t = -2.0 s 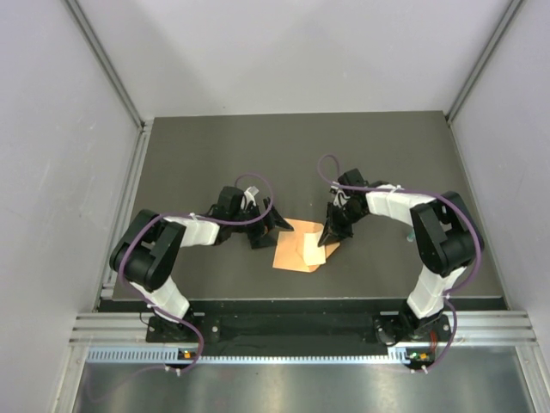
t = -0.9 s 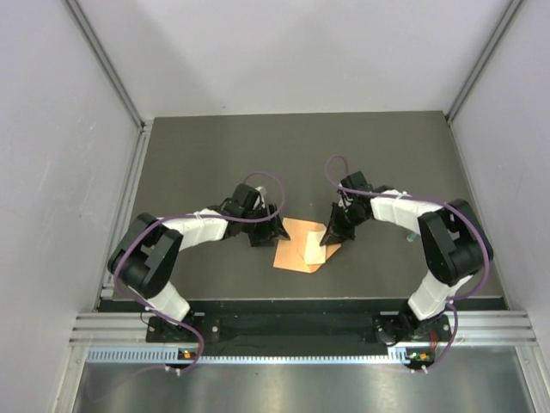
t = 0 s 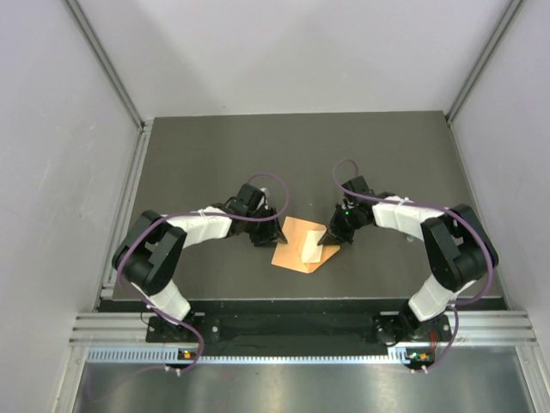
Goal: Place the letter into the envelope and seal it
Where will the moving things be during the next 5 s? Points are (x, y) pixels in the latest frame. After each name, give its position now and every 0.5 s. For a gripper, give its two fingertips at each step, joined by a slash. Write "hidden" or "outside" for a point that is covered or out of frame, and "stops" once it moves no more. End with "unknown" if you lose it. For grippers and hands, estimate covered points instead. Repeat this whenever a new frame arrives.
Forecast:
orange envelope: (303, 245) (305, 244) (306, 243) (304, 243) (306, 244) (309, 242) (319, 242) (316, 237) (310, 237) stops
cream folded letter: (313, 247) (313, 246) (315, 245) (310, 244) (308, 246) (309, 244) (321, 243) (317, 238) (314, 236) (329, 232) (325, 237)
robot's left gripper: (276, 245)/(286, 242) (276, 245)/(285, 243) (276, 246)/(284, 244) (276, 246)/(284, 244) (277, 246)/(285, 244) (279, 243)/(282, 243) (279, 237)/(281, 237) (287, 236)/(289, 235) (293, 233)/(293, 233) stops
robot's right gripper: (319, 244)/(319, 244) (320, 244)/(320, 244) (323, 243)/(323, 243) (318, 242)/(318, 243) (314, 245)/(314, 246) (311, 241)/(311, 241) (330, 242)/(330, 242) (324, 236)/(324, 236) (320, 234)/(320, 234) (335, 228)/(335, 228) (332, 241)/(332, 241)

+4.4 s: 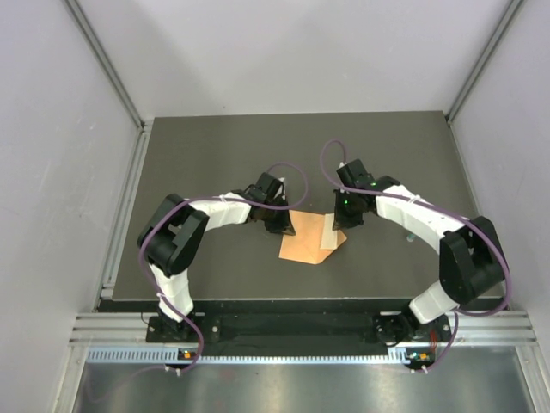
orange envelope: (309, 237) (308, 237) (307, 237) (305, 236) (307, 235) (307, 236) (310, 234) (309, 234) (308, 234) (308, 226) (307, 222)
cream folded letter: (329, 231) (326, 236) (323, 241) (320, 243) (314, 243) (310, 243) (309, 238) (306, 237) (305, 235) (306, 227) (306, 222)
robot's left gripper: (293, 233)/(293, 233) (292, 234)/(294, 233) (280, 219)/(288, 217) (278, 233)/(281, 232) (280, 235)/(282, 234) (280, 237)/(282, 236) (281, 237)/(282, 236) (281, 237)/(283, 237) (280, 238)/(281, 237) (277, 226)/(279, 225) (294, 220)/(307, 218)
robot's right gripper: (335, 228)/(335, 228) (332, 240)/(333, 240) (329, 242)/(329, 242) (327, 239)/(327, 239) (321, 239)/(321, 240) (317, 242)/(317, 242) (307, 242)/(308, 242) (310, 242)/(311, 242) (312, 240)/(312, 240) (317, 218)/(317, 218) (311, 224)/(311, 224)

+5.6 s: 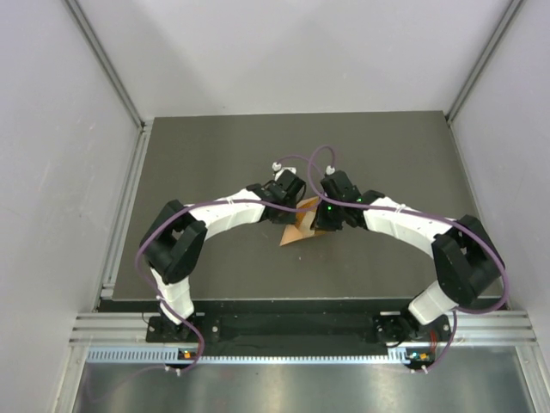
orange envelope: (304, 222) (305, 229) (301, 232) (286, 233) (285, 231) (285, 231) (284, 231) (284, 231) (284, 231) (287, 233) (291, 234)
cream folded letter: (306, 224) (312, 231) (315, 236) (310, 211) (322, 208) (316, 219) (318, 219) (312, 221) (307, 231) (301, 237) (297, 237)
robot's left gripper: (286, 220)/(291, 221) (280, 219)/(284, 219) (275, 222)/(279, 222) (274, 226)/(301, 224) (246, 224)/(271, 216) (271, 233)/(272, 233) (260, 228)/(279, 221) (242, 221)/(264, 212) (254, 232)/(274, 222) (260, 232)/(279, 220) (263, 234)/(281, 221)
robot's right gripper: (312, 227)/(312, 228) (319, 238)/(319, 238) (324, 243)/(324, 243) (312, 208)/(312, 208) (327, 206)/(327, 206) (320, 217)/(320, 217) (323, 216)/(323, 216) (317, 218)/(317, 218) (313, 229)/(313, 229) (306, 234)/(307, 234) (304, 236)/(304, 236)

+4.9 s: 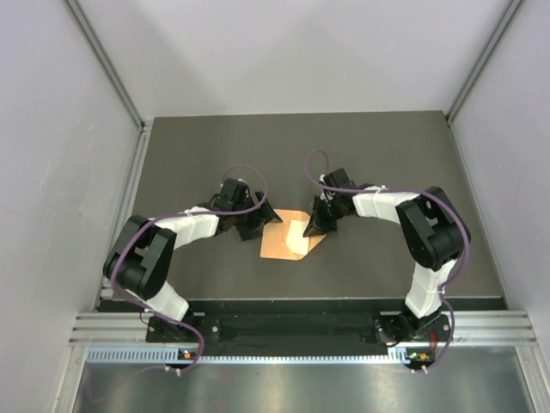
cream folded letter: (297, 237) (295, 236) (289, 232) stops
robot's right gripper: (304, 236)/(304, 236) (304, 237)/(305, 237) (291, 233)/(291, 233) (290, 234)/(290, 234) (287, 236)/(288, 236) (287, 236)/(291, 237) (296, 226)/(301, 226) (296, 231)/(298, 231) (293, 229)/(293, 229) (292, 228)/(299, 229) (290, 229)/(294, 230)

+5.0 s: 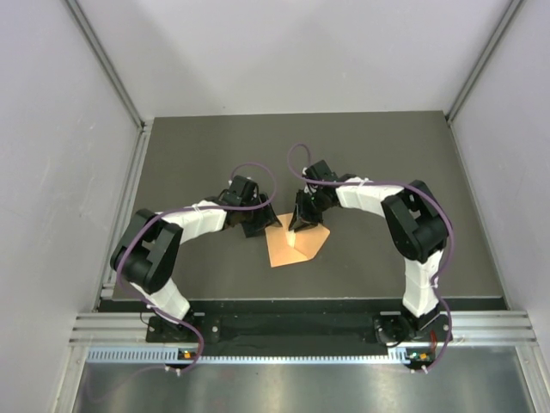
robot's right gripper: (290, 229)/(294, 230) (292, 231)/(293, 231) (297, 235)/(298, 235) (292, 234)/(293, 234) (294, 232)/(299, 232) (302, 226)/(302, 227) (299, 226)/(299, 226) (294, 227)/(295, 227) (304, 217)/(308, 218) (295, 229)/(296, 229) (296, 224)/(302, 225)

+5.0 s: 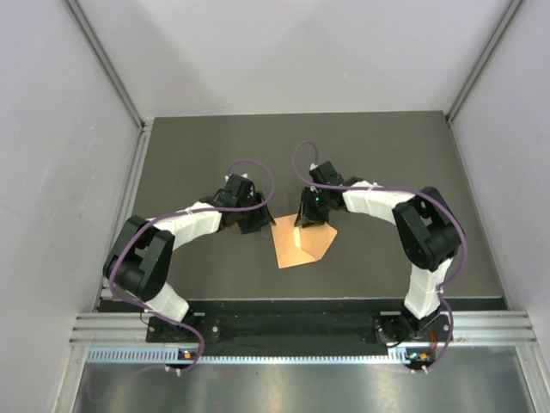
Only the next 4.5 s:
robot's left gripper: (261, 229)/(274, 223) (267, 233)/(279, 229) (273, 234)/(281, 231) (274, 234)/(281, 231) (274, 234)/(281, 231) (275, 234)/(282, 231) (273, 237)/(280, 234) (271, 238)/(279, 234) (270, 236)/(276, 234) (251, 229)/(258, 226)
robot's right gripper: (296, 224)/(302, 225) (324, 230)/(341, 238) (312, 227)/(325, 237) (311, 227)/(323, 235) (302, 232)/(315, 238) (292, 232)/(305, 233) (283, 235)/(293, 236) (278, 233)/(287, 233) (277, 229)/(282, 230) (274, 230)/(280, 232)

